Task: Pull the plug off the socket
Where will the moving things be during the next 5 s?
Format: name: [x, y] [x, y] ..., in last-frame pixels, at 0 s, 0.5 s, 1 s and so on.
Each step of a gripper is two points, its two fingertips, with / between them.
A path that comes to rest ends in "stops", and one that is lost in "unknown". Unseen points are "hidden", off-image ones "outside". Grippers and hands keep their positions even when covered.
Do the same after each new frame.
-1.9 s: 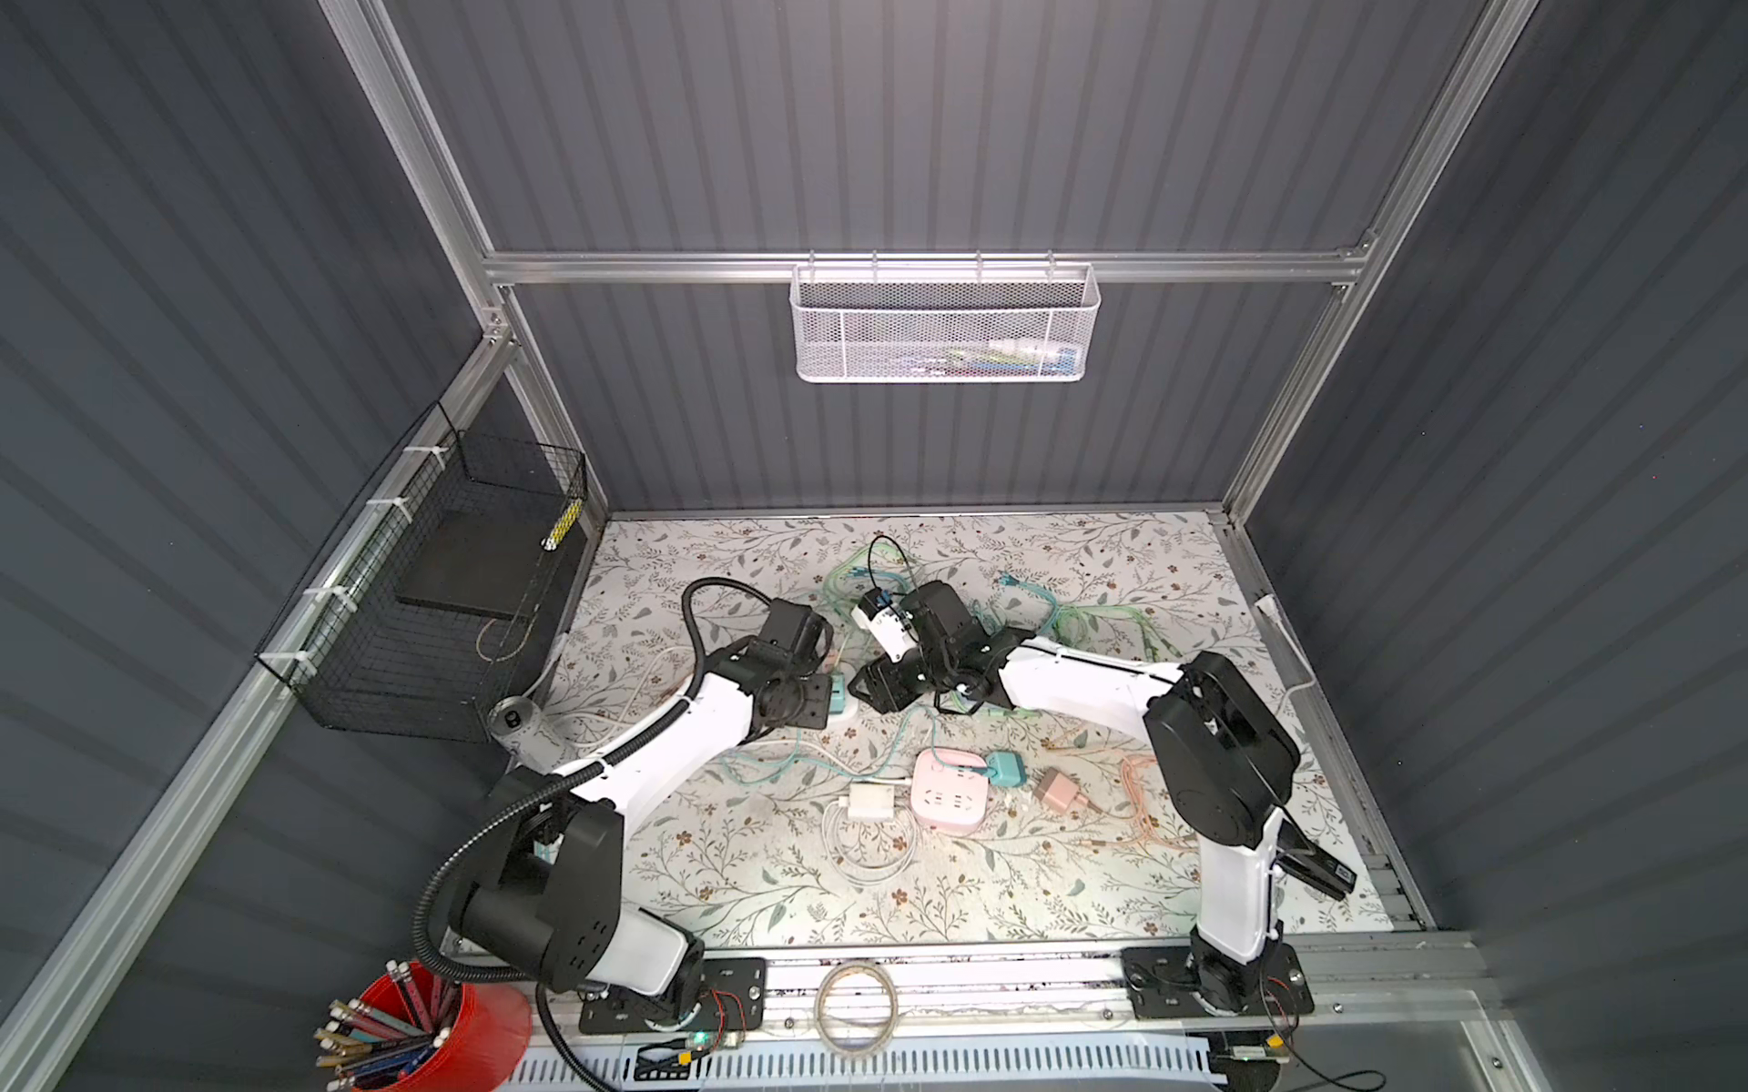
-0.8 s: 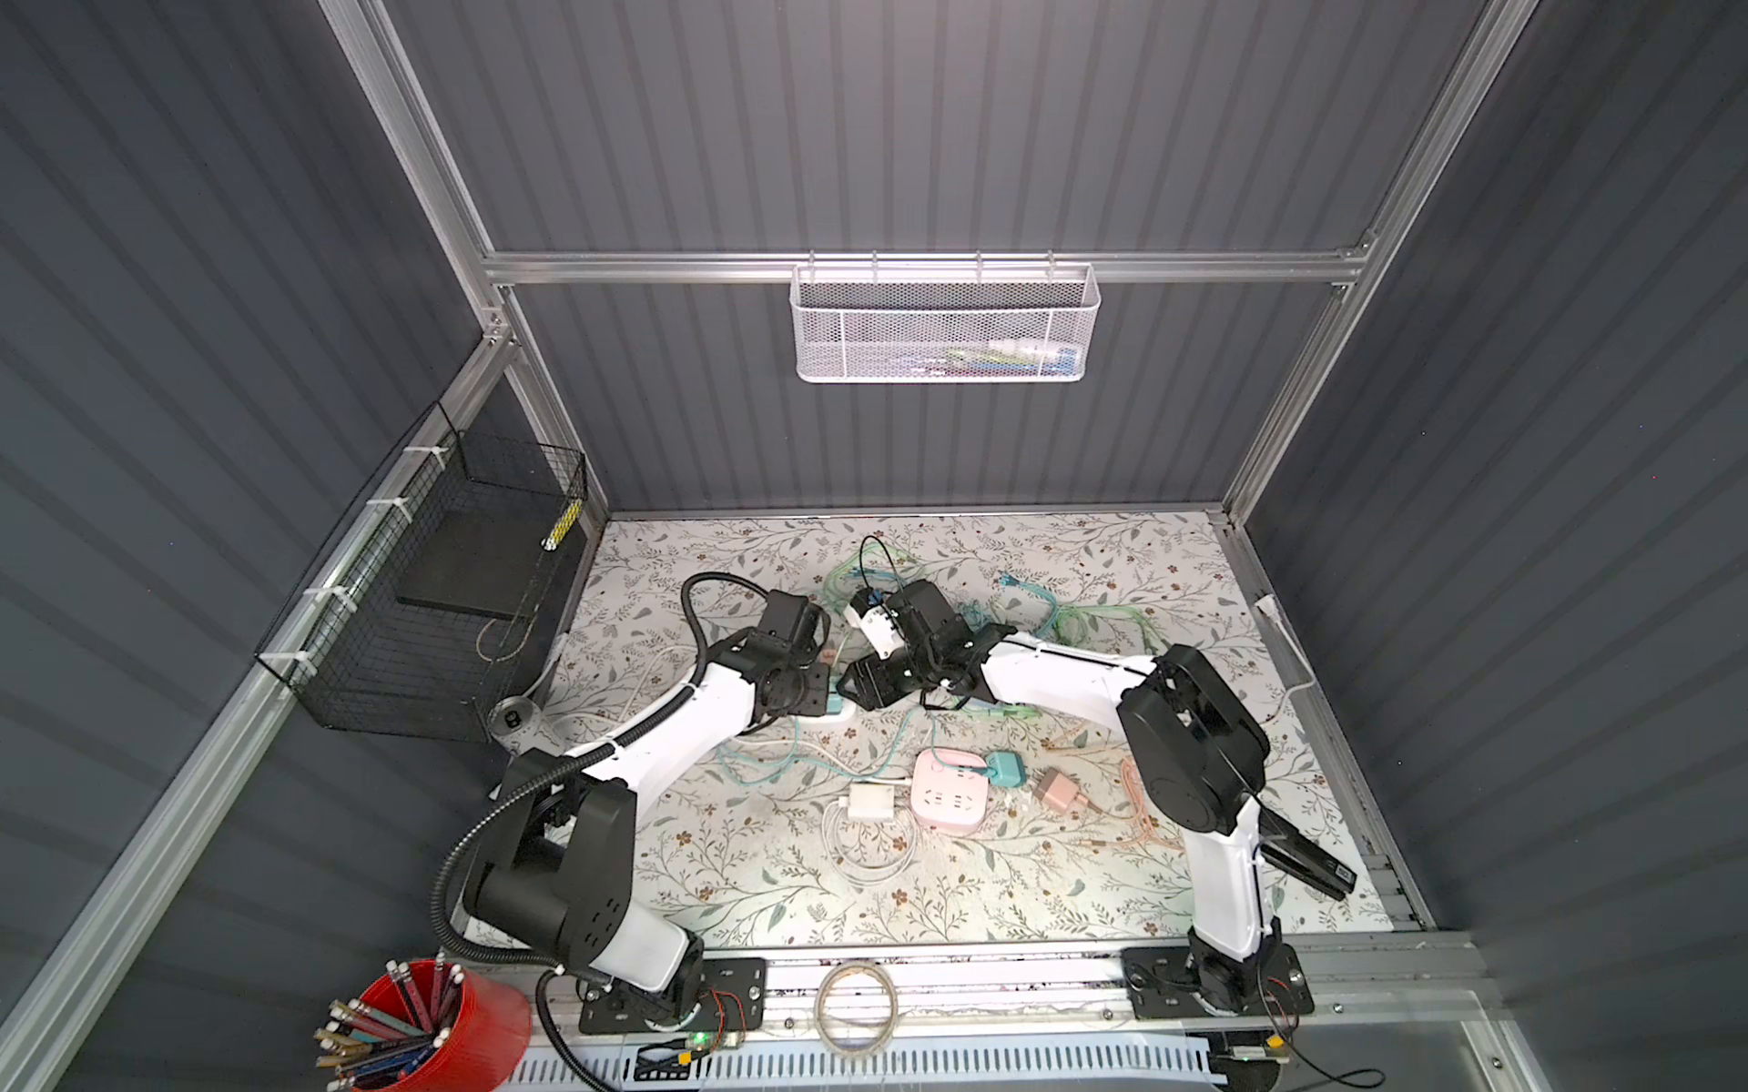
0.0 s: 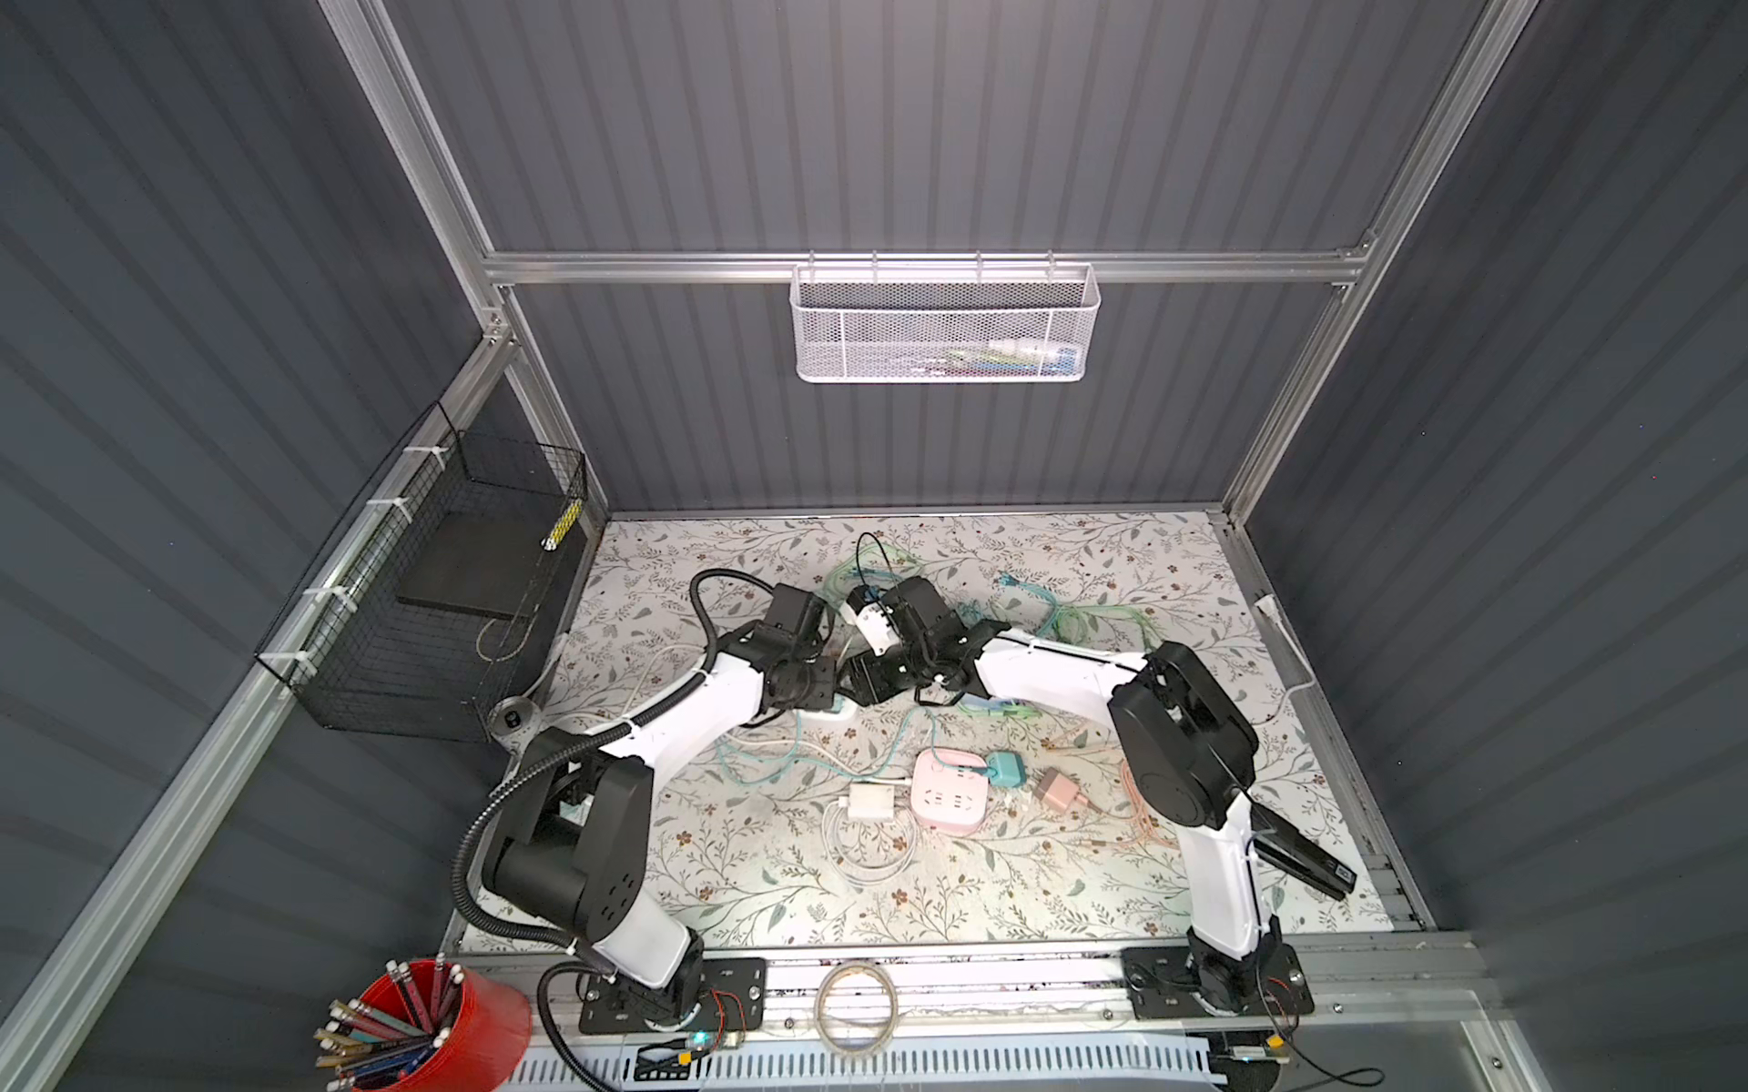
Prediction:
robot's left gripper: [803, 686]/[820, 687] [806, 686]/[822, 686] [805, 686]/[822, 686] [803, 684]/[819, 684] [804, 684]/[820, 684] [807, 664]/[823, 665] [810, 652]/[827, 653] [783, 681]/[800, 681] [755, 707]/[771, 705] stops

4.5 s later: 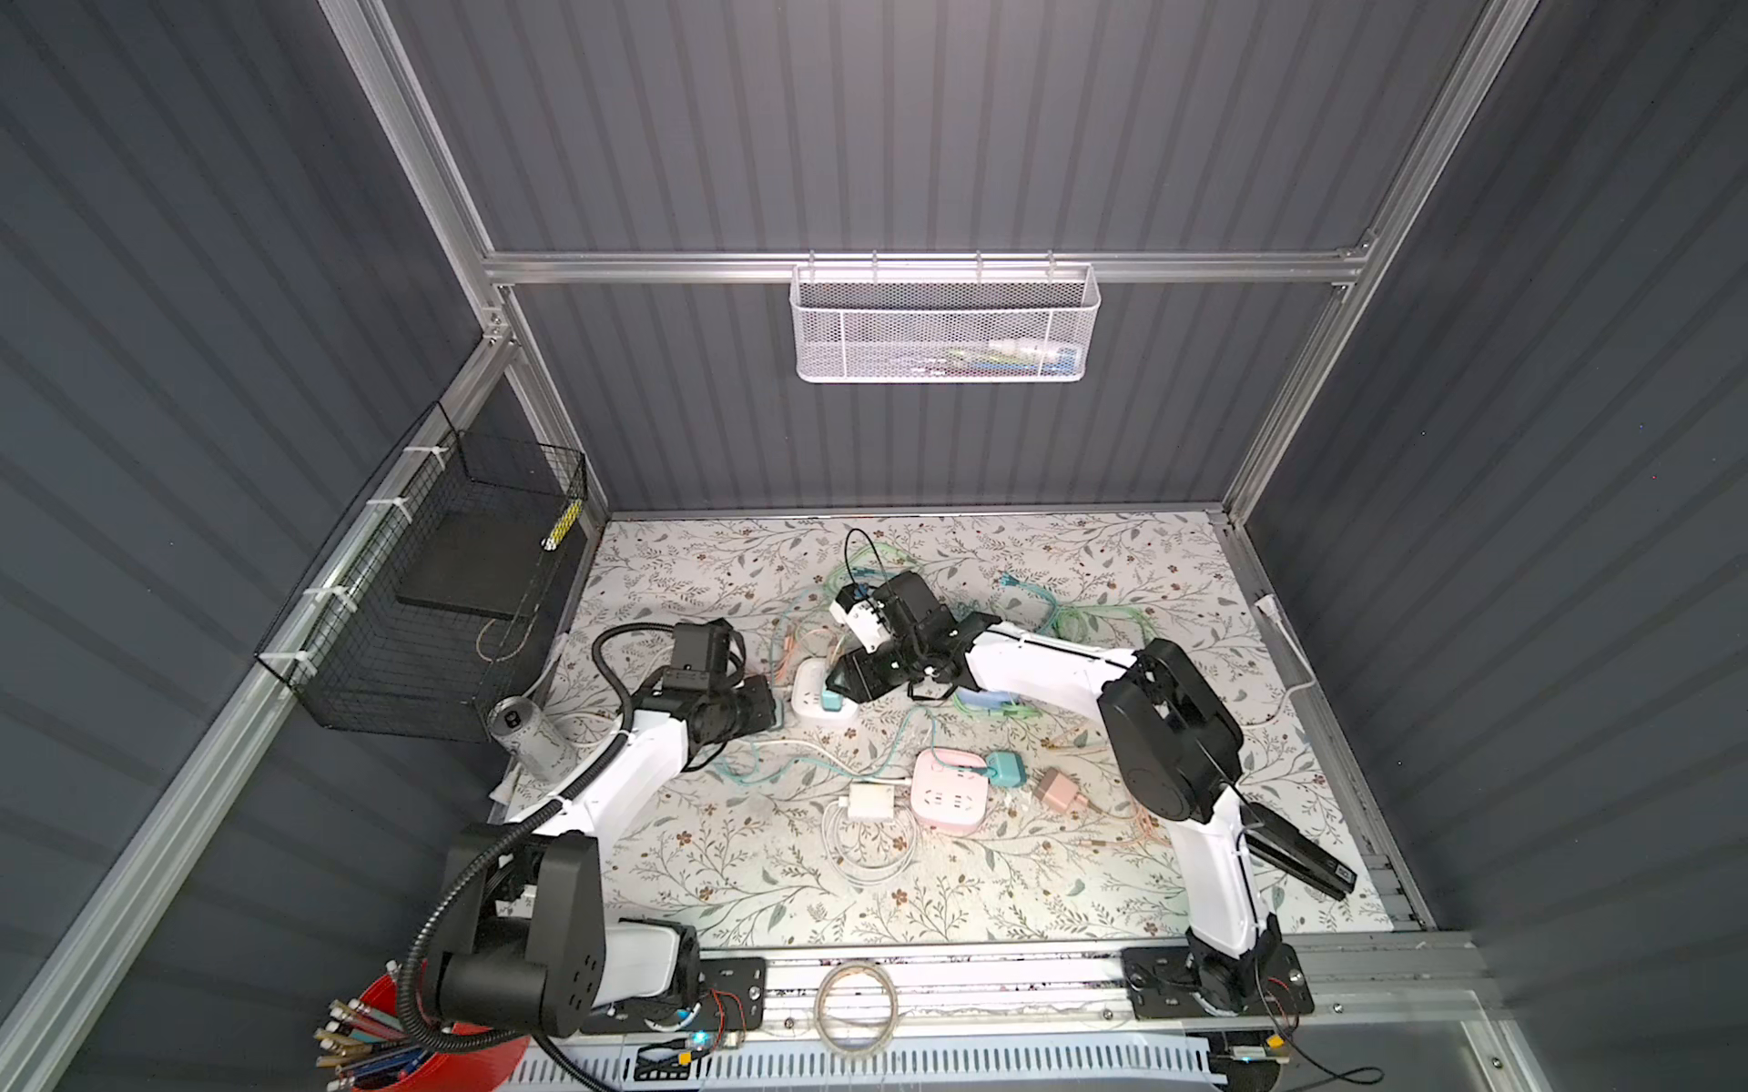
robot's left gripper: [756, 709]/[772, 705] [763, 718]/[777, 712] [760, 726]/[777, 719] [724, 734]/[774, 714] [698, 727]/[760, 704] [710, 709]/[775, 692] [735, 704]/[800, 695] [783, 710]/[838, 709] [805, 695]/[850, 695] [816, 694]/[849, 695] [829, 693]/[848, 694]
robot's right gripper: [830, 688]/[851, 677] [830, 688]/[852, 677] [830, 688]/[852, 676] [830, 688]/[853, 676] [830, 688]/[855, 675] [833, 688]/[862, 673] [841, 690]/[876, 674] [859, 700]/[886, 689] [869, 698]/[892, 691] [859, 695]/[882, 690] [856, 698]/[878, 695]

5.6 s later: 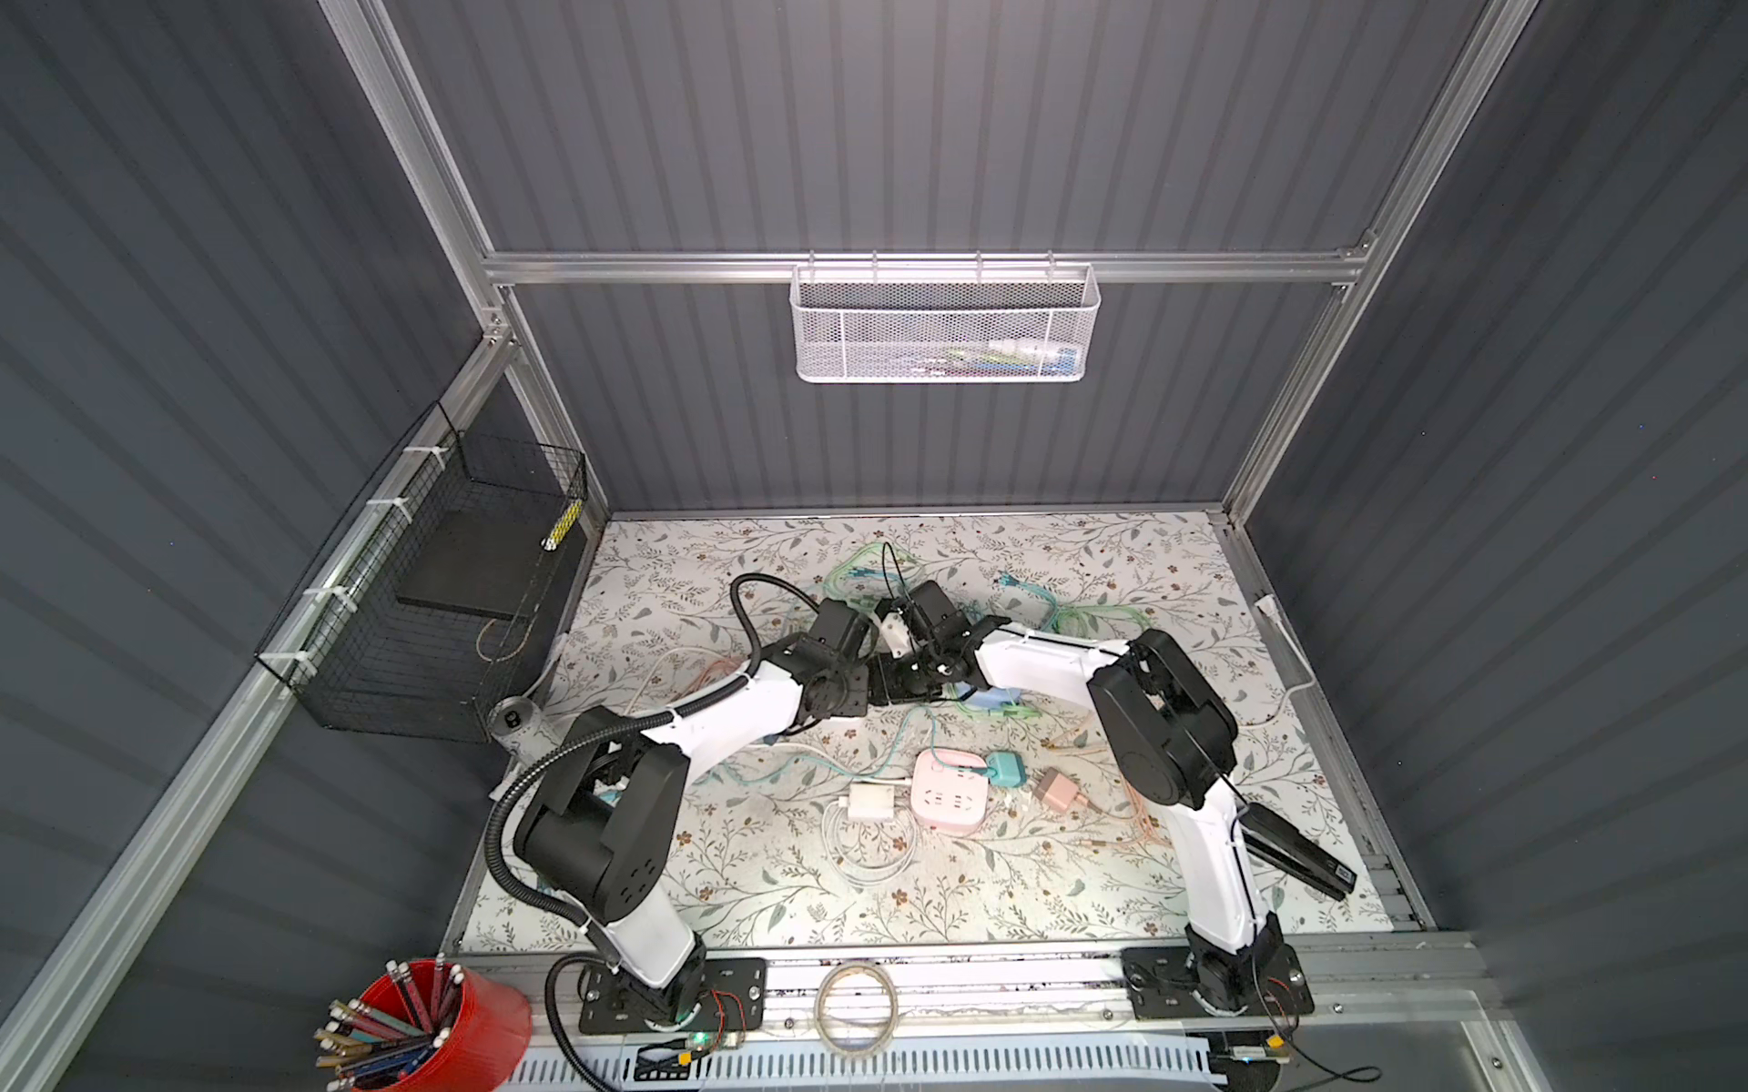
robot's left gripper: [835, 692]/[853, 693] [836, 690]/[853, 691] [837, 683]/[855, 684] [838, 670]/[856, 671] [836, 672]/[854, 673] [847, 680]/[865, 682] [850, 694]/[868, 697] [858, 698]/[876, 704] [854, 705]/[880, 715] [864, 711]/[897, 726] [845, 700]/[902, 720]
robot's right gripper: [853, 696]/[878, 694] [854, 696]/[875, 695] [854, 694]/[875, 692] [851, 695]/[882, 692] [855, 683]/[895, 678] [877, 690]/[917, 685] [903, 673]/[943, 671] [927, 661]/[968, 661] [940, 649]/[980, 649] stops

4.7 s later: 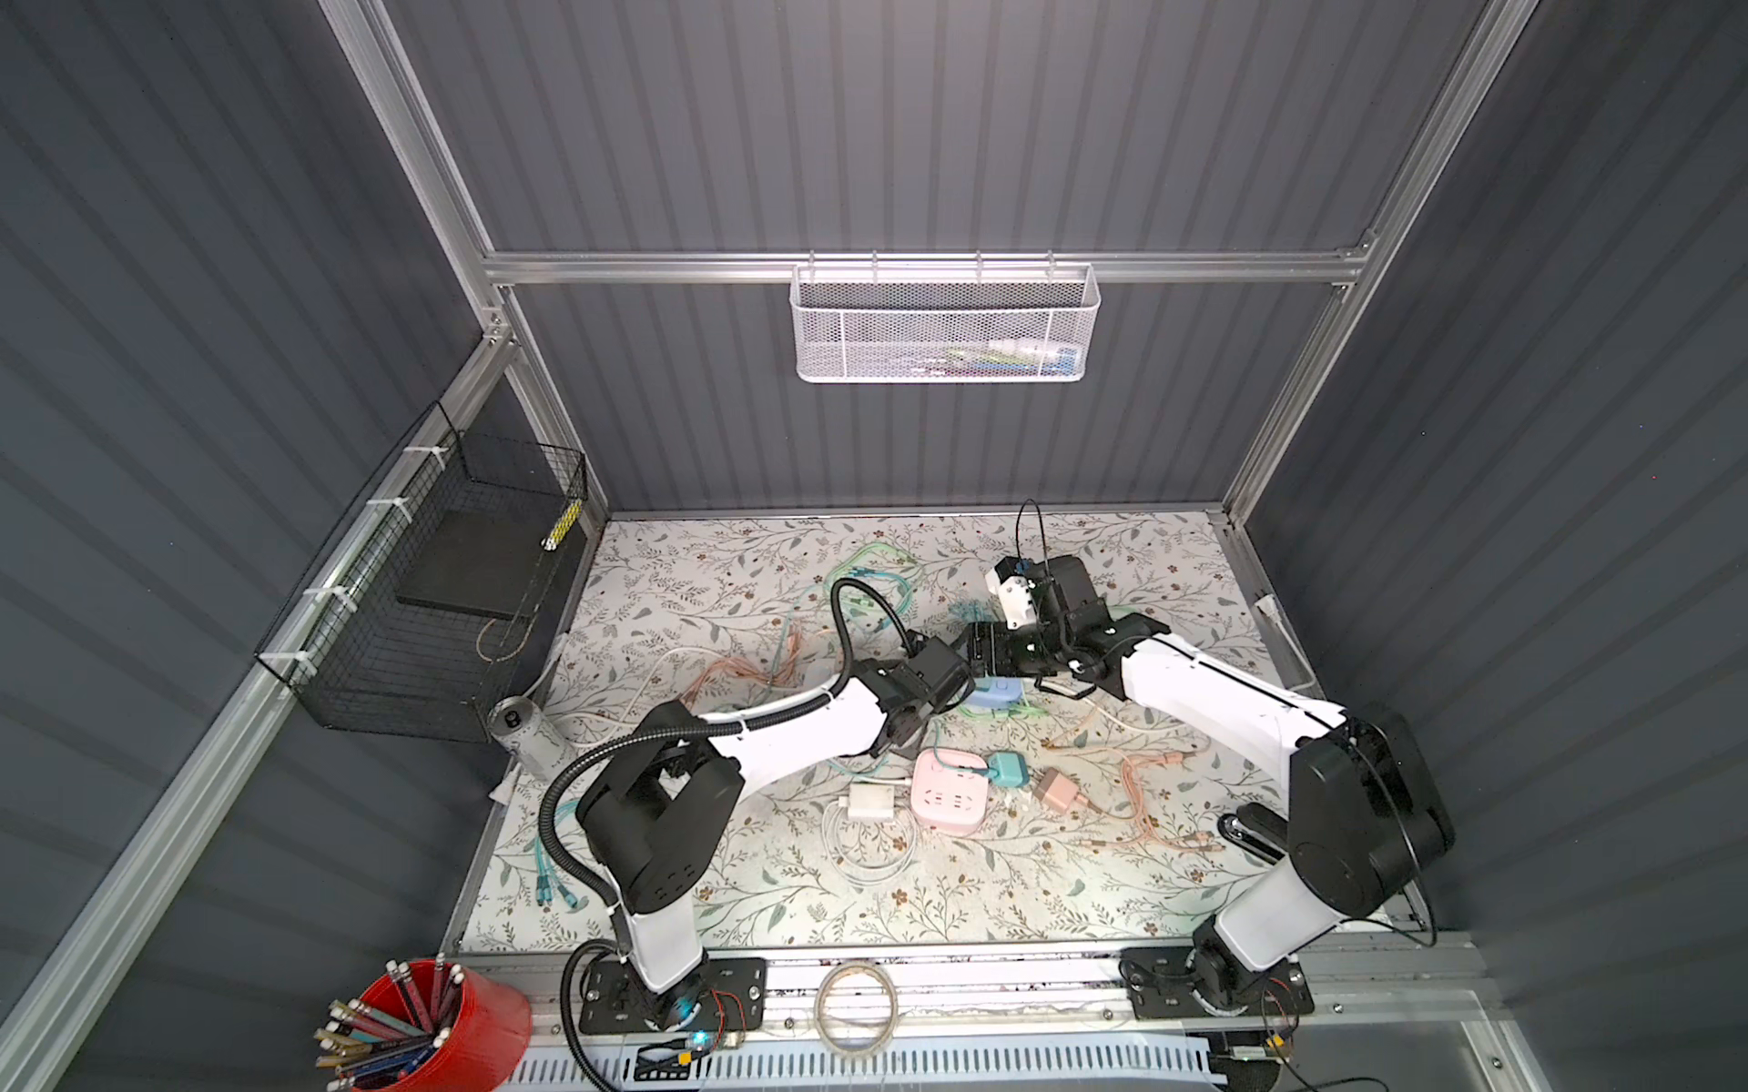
robot's left gripper: [857, 710]/[900, 728] [832, 698]/[894, 717] [800, 684]/[865, 692] [811, 677]/[857, 682] [828, 666]/[858, 670] [844, 663]/[861, 666] [845, 662]/[862, 664] [846, 661]/[864, 663] [847, 652]/[864, 653] [847, 640]/[864, 641] [838, 637]/[855, 638]
robot's right gripper: [950, 652]/[990, 653] [941, 657]/[972, 656] [915, 660]/[942, 657] [877, 667]/[901, 665] [873, 675]/[896, 674] [868, 682]/[890, 683] stops

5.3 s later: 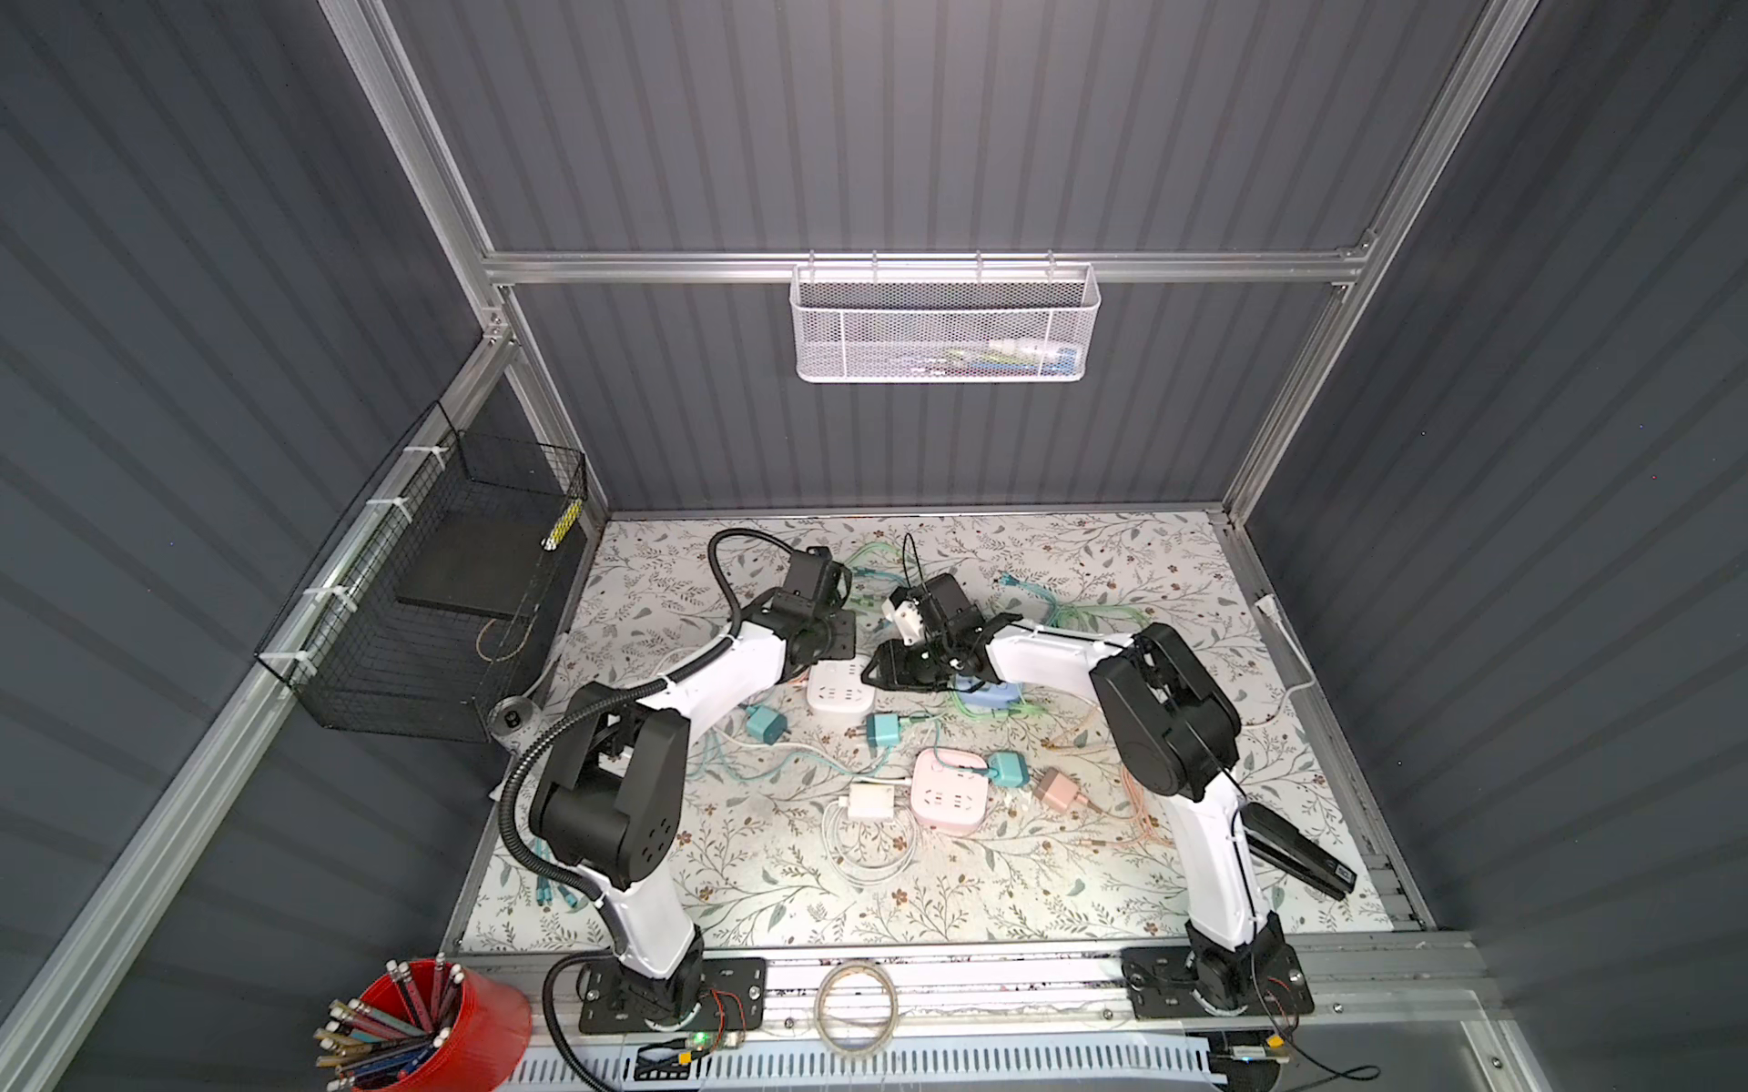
robot's left gripper: [824, 632]/[841, 632] [809, 631]/[825, 629] [790, 635]/[805, 631] [788, 640]/[803, 634] [771, 650]/[814, 635] [768, 664]/[813, 646] [785, 663]/[806, 650] [780, 661]/[807, 644] [779, 661]/[806, 643] [768, 663]/[803, 638] [773, 687]/[806, 653]
robot's right gripper: [862, 681]/[881, 682] [862, 684]/[883, 685] [864, 686]/[886, 687] [864, 689]/[891, 690] [859, 669]/[888, 667] [867, 662]/[897, 661] [868, 663]/[898, 662] [867, 663]/[898, 662] [852, 658]/[878, 647] [834, 669]/[862, 638] [800, 676]/[824, 637]

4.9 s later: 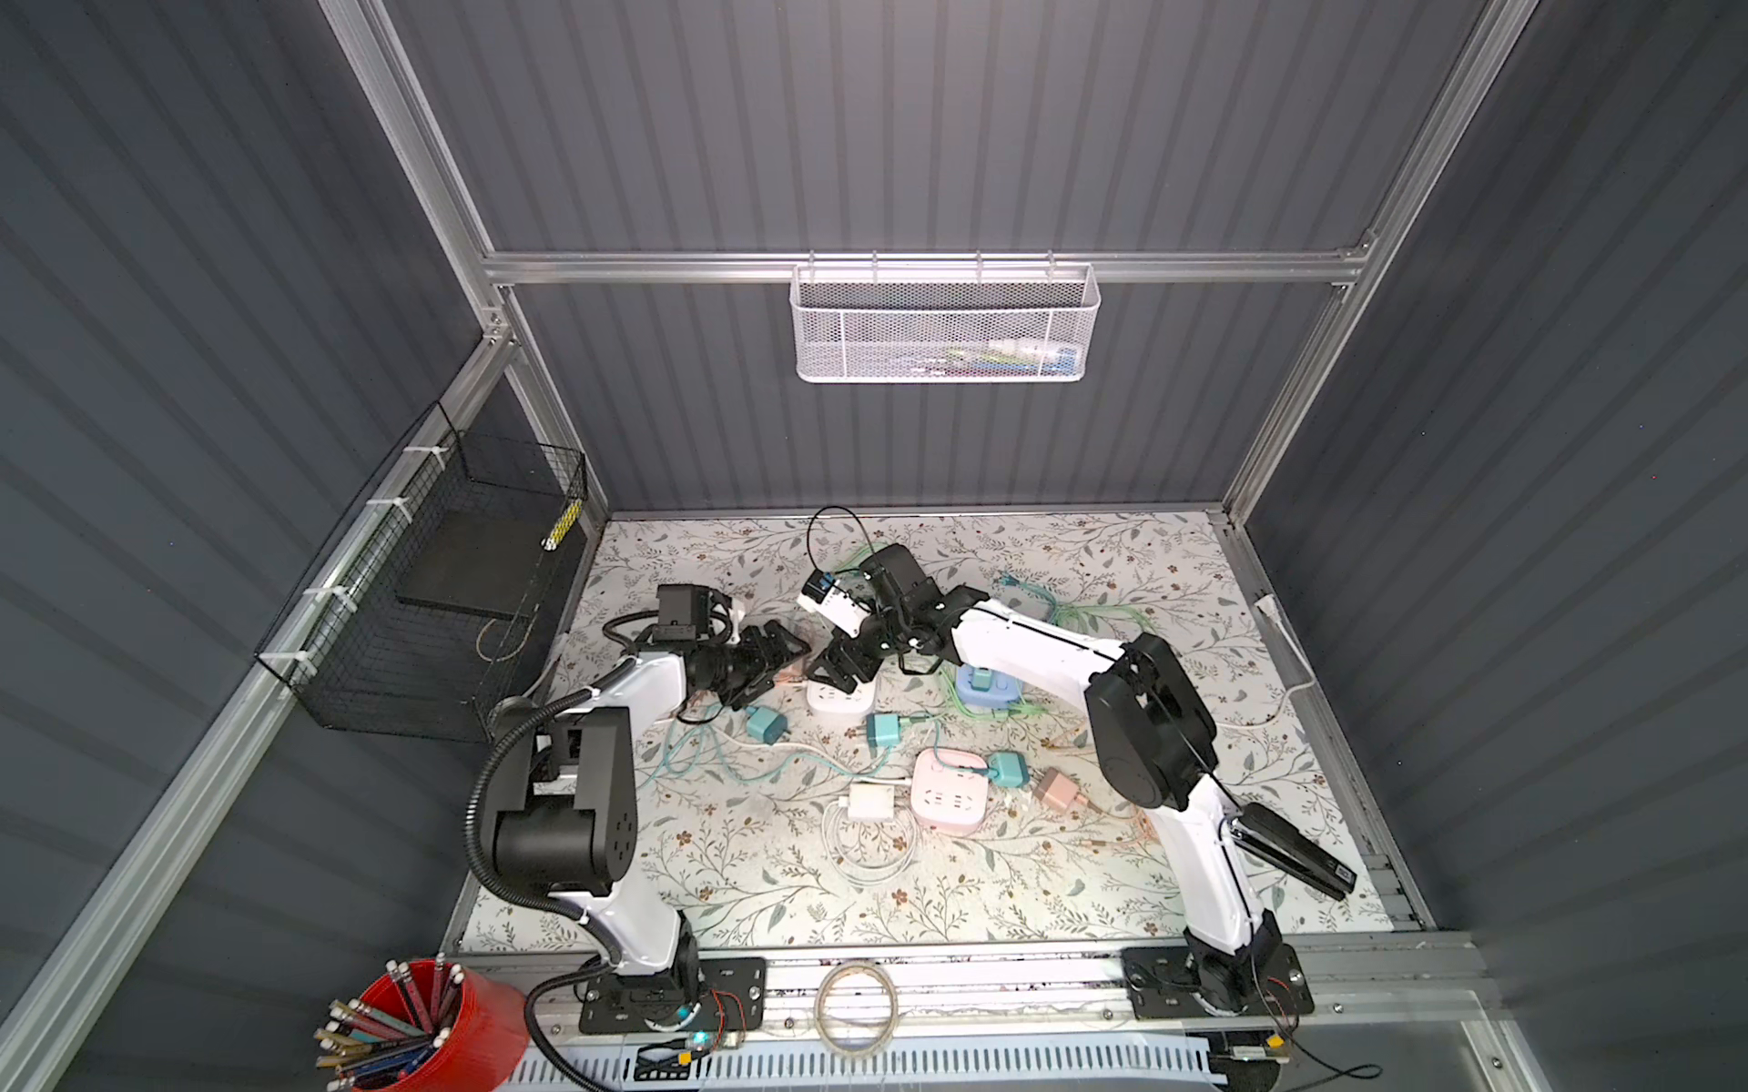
robot's left gripper: [773, 680]/[807, 648] [760, 669]/[795, 634] [769, 671]/[806, 640] [830, 665]/[864, 642] [829, 662]/[862, 640] [801, 665]/[836, 642] [819, 656]/[866, 637] [882, 647]/[941, 642] [937, 664]/[995, 673] [947, 664]/[996, 674] [957, 662]/[999, 673]
robot's right gripper: [806, 677]/[830, 639] [805, 687]/[828, 650] [838, 702]/[863, 666] [861, 701]/[891, 674] [881, 702]/[913, 678] [886, 695]/[921, 671] [900, 668]/[938, 640] [975, 646]/[1022, 623] [1049, 651]/[1100, 646] [1047, 672]/[1084, 674] [1025, 669]/[1056, 673]

